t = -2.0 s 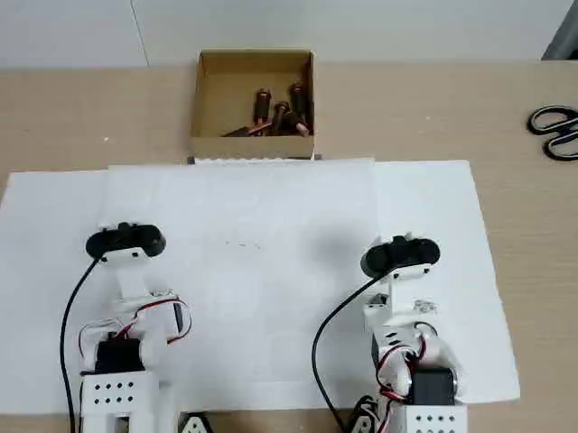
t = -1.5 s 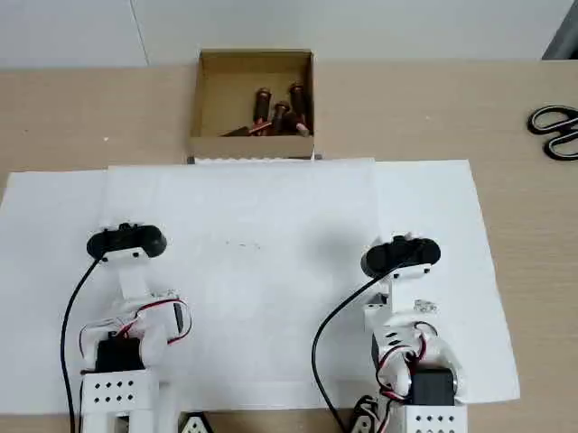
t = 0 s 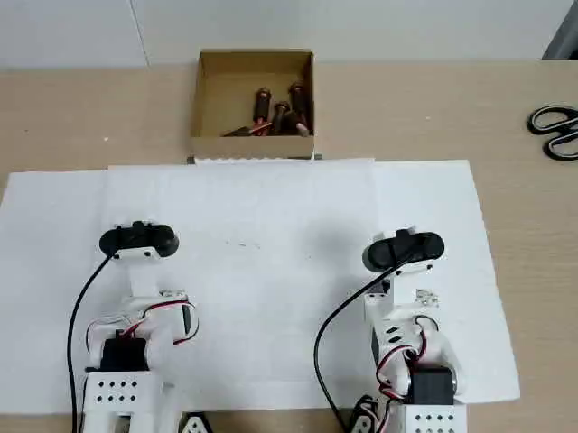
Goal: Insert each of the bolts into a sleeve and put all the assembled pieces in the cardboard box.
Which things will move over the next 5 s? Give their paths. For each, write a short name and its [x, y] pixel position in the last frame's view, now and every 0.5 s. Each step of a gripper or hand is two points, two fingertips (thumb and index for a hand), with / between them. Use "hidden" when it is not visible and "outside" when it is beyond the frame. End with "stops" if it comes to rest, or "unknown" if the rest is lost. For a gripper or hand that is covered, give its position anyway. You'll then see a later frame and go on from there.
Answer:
copper flange bolt: [261, 115] [261, 115] [261, 115] [261, 115] hidden hidden hidden [247, 240] [239, 224] [217, 218] [206, 224]
copper flange bolt: [277, 124] [277, 124] [277, 124] hidden hidden hidden hidden hidden [266, 230] stops
copper flange bolt: [300, 108] [300, 108] [300, 108] hidden hidden hidden hidden [269, 250] stops
copper flange bolt: [291, 123] [291, 123] [291, 123] [286, 129] hidden hidden hidden [278, 134] stops
black cylindrical sleeve: [262, 106] [262, 106] [262, 106] [262, 106] hidden hidden hidden [245, 249] [232, 226] [217, 221] [217, 242]
black cylindrical sleeve: [278, 123] [278, 123] [278, 123] [278, 123] hidden hidden hidden [259, 230] [268, 231] [269, 232] hidden
black cylindrical sleeve: [299, 102] [299, 102] [299, 102] hidden hidden hidden hidden [272, 262] [271, 257] stops
black cylindrical sleeve: [290, 124] [290, 124] [290, 124] [285, 129] hidden hidden hidden [276, 135] stops
right gripper: [383, 282]/[392, 283] [380, 297]/[389, 298] stops
human hand: outside outside outside [259, 121]/[260, 96] [243, 127]/[245, 106] [229, 133]/[228, 115] [232, 204]/[223, 195] [241, 256]/[225, 251] [232, 225]/[209, 225] [200, 217]/[181, 219] [213, 233]/[196, 227]

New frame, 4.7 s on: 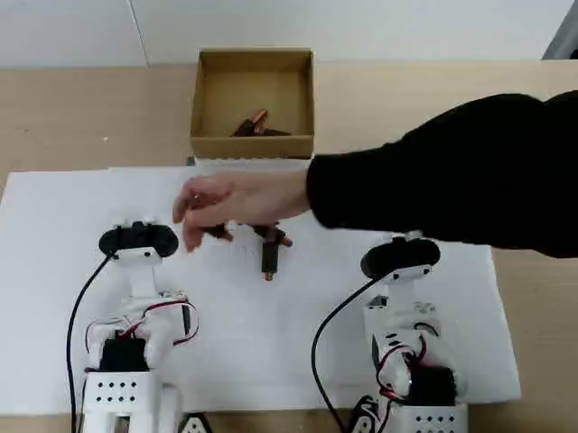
copper flange bolt: [206, 219] [205, 228] [205, 236] stops
copper flange bolt: [266, 230] [263, 231] [260, 233] [263, 258] stops
copper flange bolt: [270, 249] [269, 252] [268, 255] [309, 266] [316, 222] [257, 231] stops
copper flange bolt: [249, 126] [249, 126] [249, 126] [249, 126] [249, 126] [249, 126] [246, 125] [263, 155] [270, 185] [256, 201] [241, 217]
black cylindrical sleeve: [213, 228] [219, 252] [226, 275] stops
black cylindrical sleeve: [269, 232] hidden hidden hidden [298, 246] [303, 244] [324, 238] stops
black cylindrical sleeve: [269, 257] [267, 260] [266, 262] [291, 305] [314, 272] [317, 269] [325, 271] [327, 272] stops
black cylindrical sleeve: [243, 131] [243, 131] [243, 131] [243, 131] [243, 131] [242, 130] [239, 127] [262, 154] [277, 193] [271, 237] [266, 281]
human hand: [187, 222]/[175, 220] [231, 240]/[210, 231] [275, 258]/[246, 242] [304, 290]/[277, 260] [316, 221]/[313, 224] [272, 241]/[272, 225] [249, 151]/[238, 143] [270, 176]/[250, 165] [282, 204]/[258, 191] [262, 191]/[242, 184] [242, 178]/[227, 177]

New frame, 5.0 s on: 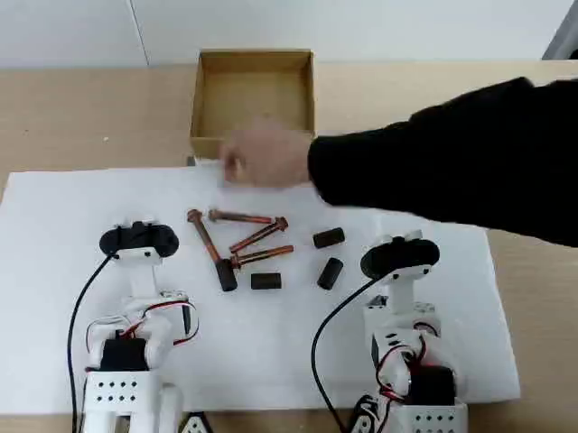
copper flange bolt: hidden [280, 131] [291, 272] [185, 244] [175, 250] [165, 257] stops
black cylindrical sleeve: hidden [280, 132] [285, 271] [276, 306] stops
right gripper: [380, 297]/[389, 298] [380, 297]/[389, 298] [380, 297]/[389, 298] [380, 297]/[389, 298] [380, 297]/[389, 298] [380, 297]/[389, 298] [380, 297]/[389, 298] [380, 297]/[389, 298] [372, 292]/[381, 292] [377, 285]/[386, 283] [386, 278]/[395, 274]
human hand: [242, 178]/[227, 177] [253, 124]/[257, 108] [266, 267]/[255, 261] [168, 219]/[165, 206] outside outside outside outside outside outside outside

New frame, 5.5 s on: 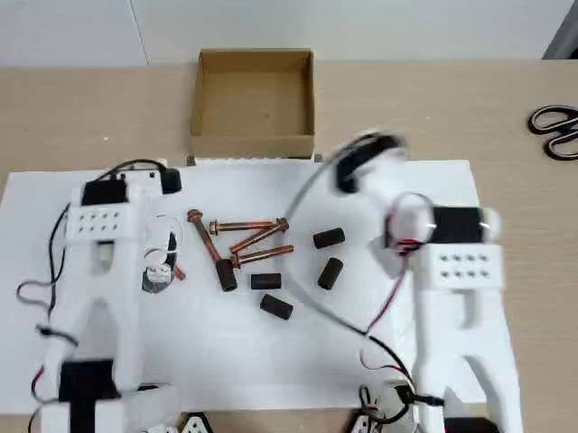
copper flange bolt: [163, 258] [163, 258] [163, 258] [163, 258] [161, 259] [156, 266] [154, 267] [154, 268] [152, 269] [148, 269] [140, 246]
left gripper: [146, 290]/[154, 292] [145, 280]/[154, 282] [145, 260]/[154, 257] [128, 271]/[146, 259] [142, 274]/[172, 251] [137, 275]/[156, 262] [136, 276]/[152, 265] [136, 283]/[155, 269] [137, 283]/[156, 271] [137, 280]/[155, 270] [129, 258]/[145, 247]
right gripper: [396, 271]/[404, 264] [384, 257]/[388, 249] [399, 254]/[403, 246] [397, 250]/[402, 242] [396, 247]/[401, 240] [396, 248]/[401, 241] [389, 257]/[394, 250] [387, 261]/[392, 252] [385, 265]/[390, 257] [358, 280]/[366, 271] [341, 269]/[362, 270]

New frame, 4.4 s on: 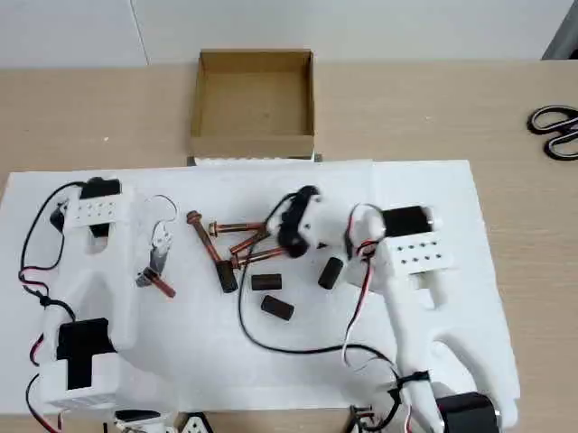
copper flange bolt: [150, 275] [140, 246] [139, 244] [140, 244] [142, 234] [149, 182] [165, 131] [230, 95] [316, 107] [327, 119] [339, 131]
black cylindrical sleeve: [331, 273] [331, 273] [331, 273] [332, 274] [336, 276] hidden hidden hidden [349, 182] stops
left gripper: [139, 286]/[157, 275] [129, 258]/[145, 247] [128, 256]/[145, 245] [129, 257]/[145, 245] [131, 246]/[147, 235] [139, 189]/[155, 181] [157, 135]/[172, 129] [223, 102]/[239, 100] [308, 110]/[325, 111] [320, 120]/[337, 122] [331, 130]/[350, 132]
right gripper: [361, 282]/[367, 272] [344, 269]/[363, 267] [330, 269]/[358, 280] [322, 273]/[351, 283] [325, 269]/[347, 276] [327, 243]/[347, 246] [325, 215]/[345, 214] [323, 182]/[342, 175] [338, 177]/[358, 170] [340, 178]/[360, 172] [342, 179]/[362, 174]

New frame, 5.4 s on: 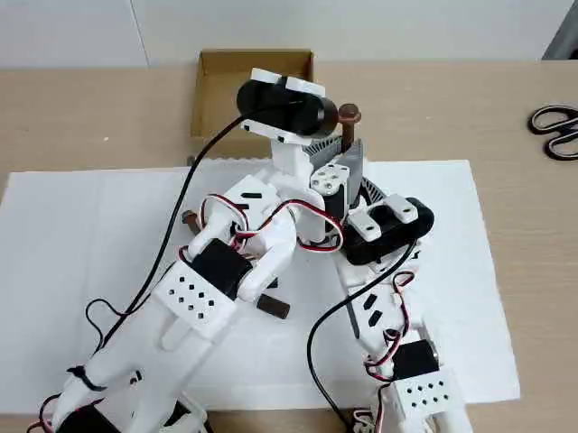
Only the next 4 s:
copper flange bolt: [348, 141] [354, 138] hidden hidden hidden hidden hidden [289, 117] [289, 117]
black cylindrical sleeve: [353, 185] [359, 181] hidden hidden hidden hidden hidden [289, 114] [289, 113]
left gripper: [340, 138]/[359, 141] [347, 134]/[367, 138] [338, 132]/[377, 140] [329, 130]/[387, 143] [224, 164]/[267, 166] [120, 199]/[146, 190] [105, 209]/[128, 198] [115, 219]/[137, 210] [133, 255]/[151, 250]
right gripper: [343, 180]/[363, 176] [349, 177]/[368, 172] [349, 177]/[368, 172] [349, 177]/[368, 172] [320, 144]/[339, 142] [291, 111]/[310, 112] [286, 113]/[308, 115] [296, 125]/[321, 128] [342, 141]/[367, 144]

